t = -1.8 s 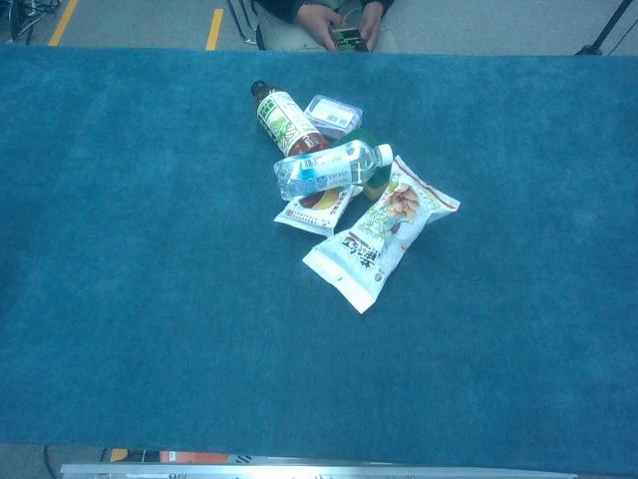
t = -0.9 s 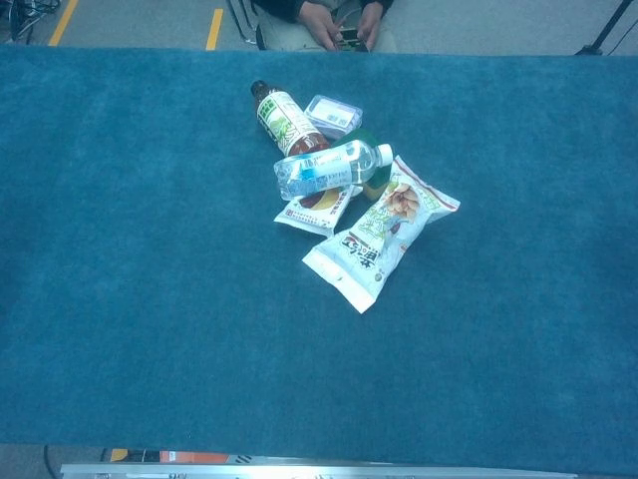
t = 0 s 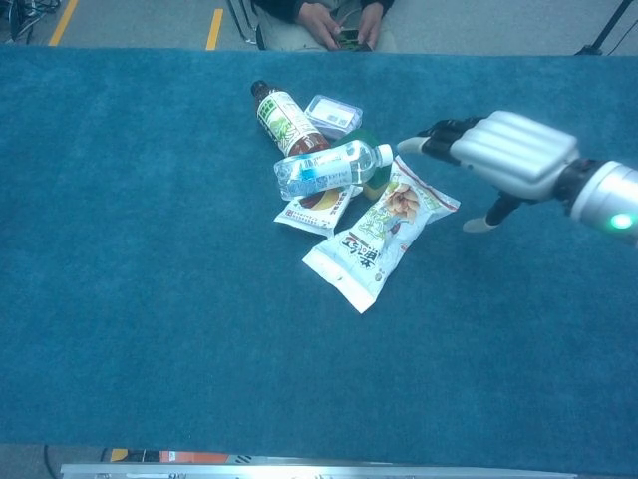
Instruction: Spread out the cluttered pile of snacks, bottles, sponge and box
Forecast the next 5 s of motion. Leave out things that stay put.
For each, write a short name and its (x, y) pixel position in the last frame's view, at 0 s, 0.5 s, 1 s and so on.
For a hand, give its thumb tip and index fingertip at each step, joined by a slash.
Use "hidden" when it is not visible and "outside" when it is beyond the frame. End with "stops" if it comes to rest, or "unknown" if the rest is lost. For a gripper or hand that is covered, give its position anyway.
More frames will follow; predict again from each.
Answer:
large white snack bag: (380, 235) (380, 235) (384, 244) (374, 248) (347, 281) (352, 323) (369, 344) stops
right robot hand: (465, 227)/(399, 148) (456, 243)/(387, 172) (438, 241)/(397, 196) (422, 236)/(398, 205) (401, 263)/(378, 233) (407, 296)/(377, 262) (428, 282)/(350, 198) (429, 226)/(362, 137) (409, 190)/(346, 103) (366, 189)/(299, 116) (345, 194)/(282, 131)
human hand on the left: (339, 33)/(335, 48) (339, 32)/(335, 48) (339, 30)/(336, 48) (347, 25)/(337, 48) (353, 24)/(338, 48) (352, 26)/(338, 48) (346, 27)/(335, 49) (343, 31)/(335, 49) stops

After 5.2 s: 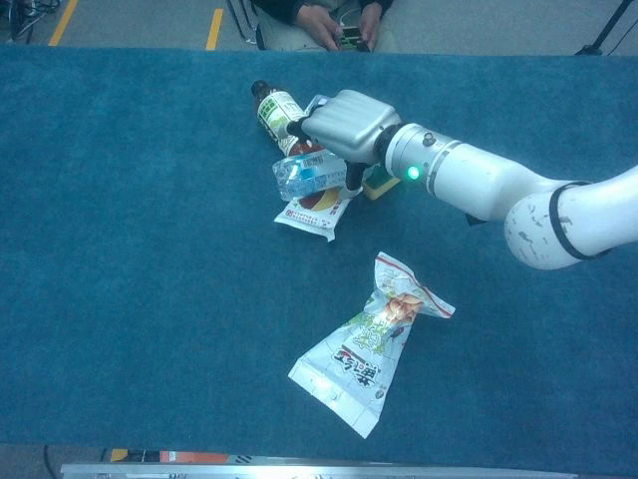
clear water bottle: (329, 169) (329, 169) (324, 170) (317, 169) (299, 167) (245, 177) (218, 201) (208, 201) (208, 201) (213, 206) (215, 209)
right robot hand: (340, 196)/(278, 136) (327, 193)/(282, 151) (320, 194)/(280, 162) (315, 199)/(274, 168) (293, 192)/(256, 160) (238, 202)/(201, 163) (215, 224)/(177, 188) (231, 209)/(173, 157) (302, 214)/(228, 166) (336, 228)/(261, 186) (342, 234)/(273, 197)
human hand on the left: (341, 35)/(335, 49) (335, 23)/(327, 41) (297, 23)/(294, 46) (311, 30)/(307, 49) (318, 34)/(319, 49) (341, 26)/(331, 48) (344, 21)/(335, 47) (312, 16)/(320, 40) (325, 28)/(317, 42) (339, 17)/(332, 47) (348, 24)/(336, 49)

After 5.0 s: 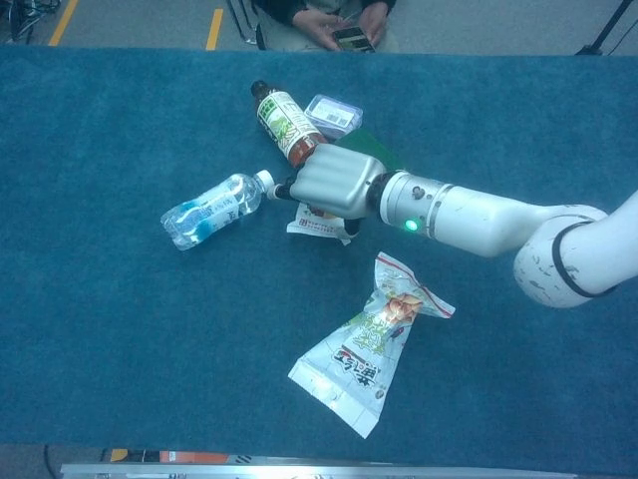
large white snack bag: (369, 344) (369, 344) (369, 344) (370, 345) (371, 348) (376, 350) stops
small white snack packet: (325, 209) (348, 212) (359, 212) (375, 228) (376, 250) (377, 272) (352, 293) (324, 298) stops
green and yellow sponge: (367, 164) (376, 172) hidden (377, 173) stops
left robot hand: outside outside outside outside outside outside outside outside (0, 215)/(22, 132) (96, 213)/(115, 133) (162, 220)/(174, 158)
right robot hand: (341, 234)/(270, 196) (356, 234)/(320, 211) (359, 230)/(332, 200) (371, 246)/(346, 208) (373, 270)/(347, 231) (380, 293)/(338, 258) (398, 282)/(332, 236) (422, 227)/(357, 158) (505, 168)/(455, 86) (537, 148)/(498, 59) (547, 148)/(507, 62)

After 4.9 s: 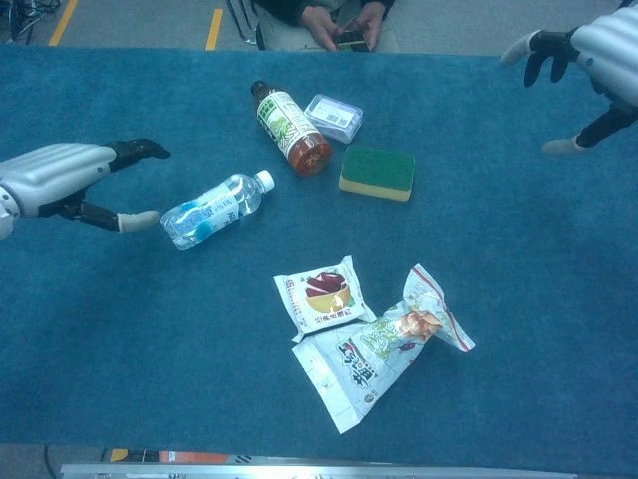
clear water bottle: (215, 209) (215, 209) (215, 209) (212, 207) (192, 212) (138, 228) (120, 236) stops
left robot hand: (158, 216)/(168, 155) (189, 249)/(211, 181) (209, 237)/(221, 168) (209, 235)/(223, 170) (192, 236)/(204, 184) (136, 253)/(154, 201) (110, 260)/(135, 200) (103, 236)/(131, 167) (91, 216)/(116, 140) (59, 219)/(81, 139) (34, 224)/(54, 143)
right robot hand: (544, 148)/(503, 62) (563, 151)/(526, 65) (572, 150)/(536, 67) (575, 151)/(541, 67) (573, 149)/(539, 64) (565, 152)/(530, 68) (558, 154)/(520, 70) (525, 154)/(482, 61) (439, 157)/(403, 70) (369, 132)/(342, 88) (332, 132)/(314, 97)
human hand on the right: (360, 28)/(371, 49) (352, 30)/(372, 49) (352, 29)/(372, 49) (356, 28)/(371, 49) (362, 30)/(371, 48) (359, 30)/(371, 47) (358, 31)/(371, 47) (361, 34)/(372, 47) (362, 35)/(372, 49) (358, 39)/(370, 49) (360, 42)/(367, 49)

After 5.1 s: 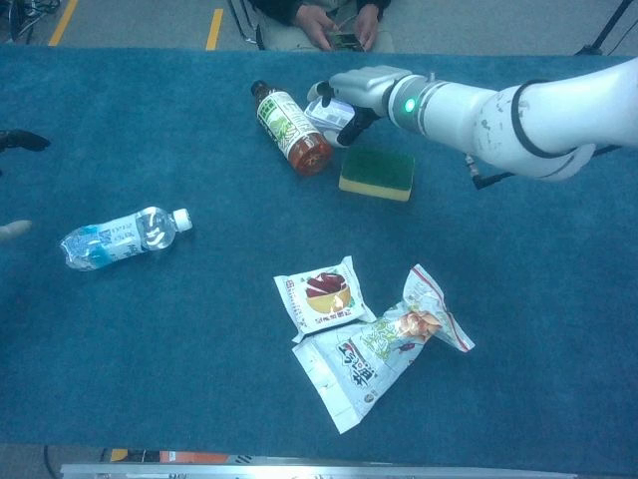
brown tea bottle: (291, 129) (283, 131) (218, 156) (191, 166) stops
left robot hand: (30, 225)/(49, 144) (24, 224)/(41, 142) (27, 215)/(44, 133) (59, 189)/(81, 114) (104, 184)/(141, 119) (140, 174)/(187, 120) (161, 180)/(218, 138) (147, 174)/(206, 141) (156, 176)/(214, 144) (158, 179)/(214, 150) (161, 183)/(208, 154)
right robot hand: (326, 134)/(309, 98) (302, 148)/(287, 111) (279, 152)/(254, 113) (357, 93)/(333, 40) (425, 82)/(399, 22) (475, 120)/(443, 55) (478, 132)/(444, 67) (476, 139)/(441, 74) (477, 140)/(442, 76) (479, 141)/(445, 77) (483, 139)/(449, 76)
human hand on the left: (336, 29)/(328, 49) (336, 28)/(324, 49) (337, 26)/(325, 49) (338, 27)/(330, 49) (347, 19)/(334, 47) (345, 17)/(335, 47) (346, 18)/(336, 48) stops

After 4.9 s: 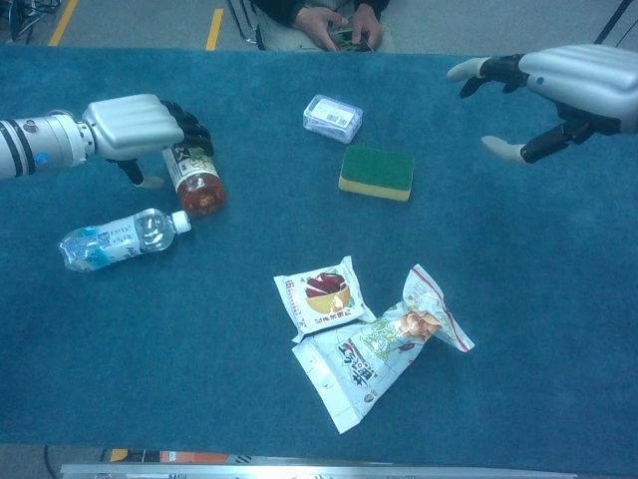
clear water bottle: (122, 238) (122, 238) (122, 238) (122, 246) (121, 243) (121, 242) (121, 243) (121, 239) (121, 242) (123, 252) (123, 257)
brown tea bottle: (190, 165) (179, 163) (152, 168) (134, 183) (133, 181) (133, 181) (131, 182) (123, 183) (98, 187) (82, 204) (82, 205)
left robot hand: (162, 183)/(210, 155) (155, 185)/(200, 152) (134, 173)/(159, 148) (98, 184)/(107, 166) (96, 174)/(138, 134) (100, 186)/(147, 144) (103, 193)/(139, 157) (96, 197)/(124, 159) (69, 200)/(98, 163) (47, 208)/(83, 170) (45, 175)/(78, 119)
right robot hand: (483, 140)/(449, 77) (483, 136)/(449, 71) (480, 137)/(446, 72) (481, 138)/(446, 71) (488, 137)/(453, 70) (496, 135)/(461, 67) (503, 131)/(468, 64) (508, 127)/(474, 58) (506, 128)/(472, 60) (502, 134)/(468, 64) (498, 150)/(466, 69)
human hand on the right: (356, 41)/(372, 47) (364, 40)/(371, 47) (368, 34)/(375, 47) (370, 37)/(375, 49) stops

